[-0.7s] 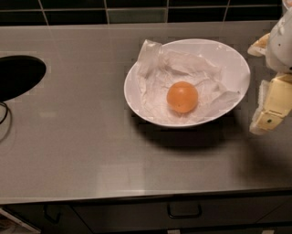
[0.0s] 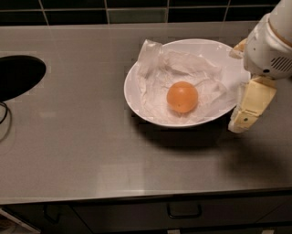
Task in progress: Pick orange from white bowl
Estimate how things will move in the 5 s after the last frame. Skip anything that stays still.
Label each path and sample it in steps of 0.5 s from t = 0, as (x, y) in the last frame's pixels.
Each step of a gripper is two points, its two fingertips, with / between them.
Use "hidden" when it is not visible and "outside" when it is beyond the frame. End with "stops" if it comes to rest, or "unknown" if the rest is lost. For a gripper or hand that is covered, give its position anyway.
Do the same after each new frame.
robot gripper: (235, 129)/(231, 54) (222, 128)/(216, 55) (212, 124)/(207, 54) (204, 119)/(203, 52) (197, 113)/(198, 49) (189, 110)/(192, 55) (182, 107)/(186, 60) (177, 108)/(185, 62) (176, 109)/(187, 64) (175, 109)/(187, 68) (174, 111)/(186, 71)

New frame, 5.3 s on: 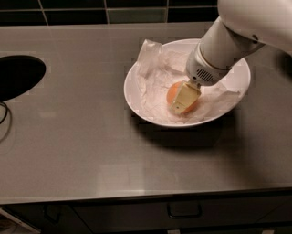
orange: (182, 97) (182, 97) (182, 97) (182, 98) (181, 99) (181, 99) (181, 99) (181, 99) (181, 99) (183, 95) (185, 91)
robot gripper: (173, 112)/(187, 74) (173, 113)/(186, 78) (172, 115)/(185, 81) (173, 114)/(185, 84) (173, 115)/(184, 85) (172, 118)/(184, 82) (172, 118)/(184, 83) (172, 116)/(183, 86) (172, 115)/(183, 87) (174, 112)/(185, 83) (175, 108)/(186, 80)

